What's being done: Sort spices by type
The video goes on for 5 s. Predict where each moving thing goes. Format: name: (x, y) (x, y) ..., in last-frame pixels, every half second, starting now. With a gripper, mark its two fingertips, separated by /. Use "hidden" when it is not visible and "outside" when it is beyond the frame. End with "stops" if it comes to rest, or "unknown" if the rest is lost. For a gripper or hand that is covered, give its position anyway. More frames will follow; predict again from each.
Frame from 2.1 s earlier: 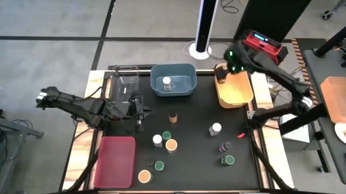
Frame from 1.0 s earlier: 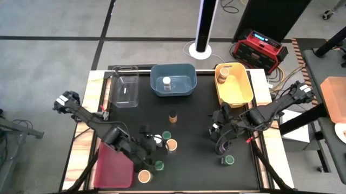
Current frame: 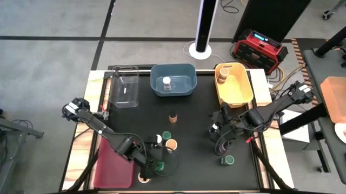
left gripper: (166, 160)/(156, 148) (165, 163)/(154, 155) (166, 163)/(154, 158) (166, 163)/(153, 160) (165, 163)/(154, 161) (164, 164)/(155, 162) (164, 164)/(155, 162) (156, 165)/(147, 163) (148, 167)/(139, 164) (129, 160)/(120, 160) (121, 153)/(112, 154)

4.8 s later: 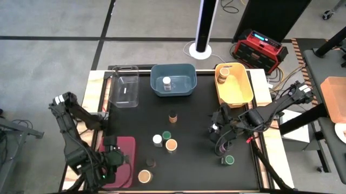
left gripper: (122, 157)/(112, 157) (121, 148)/(112, 149) (122, 146)/(112, 147) (123, 145)/(113, 146) (124, 145)/(115, 146) (125, 145)/(116, 147) (125, 146)/(116, 147) (126, 147)/(117, 148) (127, 147)/(118, 148) (130, 146)/(115, 147) (133, 144)/(117, 144)

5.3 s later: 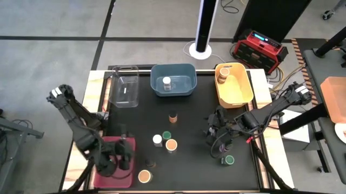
left gripper: (136, 144)/(121, 142) (141, 134)/(129, 127) (145, 124)/(138, 113) (150, 121)/(146, 108) (156, 127)/(150, 116) (156, 133)/(153, 123) (149, 138)/(152, 127) (149, 145)/(154, 133) (152, 157)/(158, 145) (151, 165)/(159, 154) (149, 168)/(159, 157)
right gripper: (203, 131)/(204, 118) (205, 128)/(207, 115) (208, 126)/(211, 113) (211, 127)/(214, 114) (217, 133)/(219, 120) (221, 137)/(222, 124) (221, 137)/(222, 124) (221, 137)/(222, 124) (222, 139)/(223, 126) (223, 142)/(225, 129) (224, 143)/(226, 131)

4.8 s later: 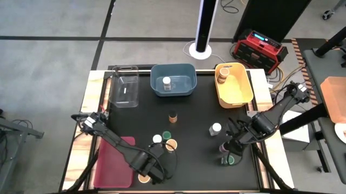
left gripper: (149, 168)/(159, 157) (148, 168)/(158, 157) (147, 168)/(157, 157) (147, 167)/(156, 158) (148, 166)/(154, 160) (148, 165)/(154, 160) (148, 165)/(155, 159) (149, 164)/(155, 158) (152, 141)/(155, 133) (142, 101)/(140, 94) (132, 81)/(127, 76)
right gripper: (224, 143)/(227, 131) (224, 143)/(226, 131) (224, 143)/(226, 131) (224, 143)/(226, 131) (224, 143)/(226, 131) (224, 143)/(226, 131) (224, 143)/(226, 131) (224, 143)/(226, 131) (224, 143)/(225, 131) (224, 143)/(225, 131) (220, 138)/(221, 126)

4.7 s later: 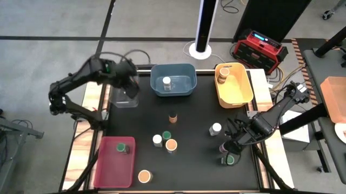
left gripper: (135, 85)/(130, 78) (131, 79)/(125, 74) (131, 78)/(124, 74) (131, 79)/(125, 74) (132, 79)/(126, 75) (135, 80)/(128, 76) (136, 80)/(129, 77) (136, 80)/(129, 77) (136, 80)/(129, 77) (137, 81)/(128, 76) (138, 79)/(125, 73)
right gripper: (224, 143)/(225, 131) (217, 134)/(219, 122) (215, 133)/(217, 120) stops

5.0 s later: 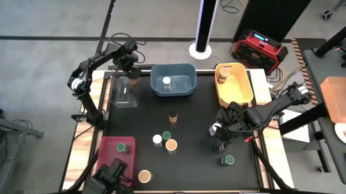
left gripper: (138, 79)/(125, 73) (140, 73)/(127, 66) (148, 89)/(141, 79) (152, 106)/(148, 95) (154, 121)/(148, 109) (156, 133)/(148, 121) (160, 138)/(151, 126) (162, 141)/(152, 128) (158, 140)/(150, 126) (153, 137)/(147, 122) (153, 137)/(147, 122)
right gripper: (214, 133)/(216, 120) (212, 132)/(214, 120) (209, 132)/(212, 120) (209, 133)/(212, 121) (210, 134)/(213, 122) (212, 136)/(214, 124) (217, 137)/(219, 124) (210, 136)/(213, 124) (197, 141)/(200, 128) (184, 148)/(187, 134) (171, 152)/(172, 142)

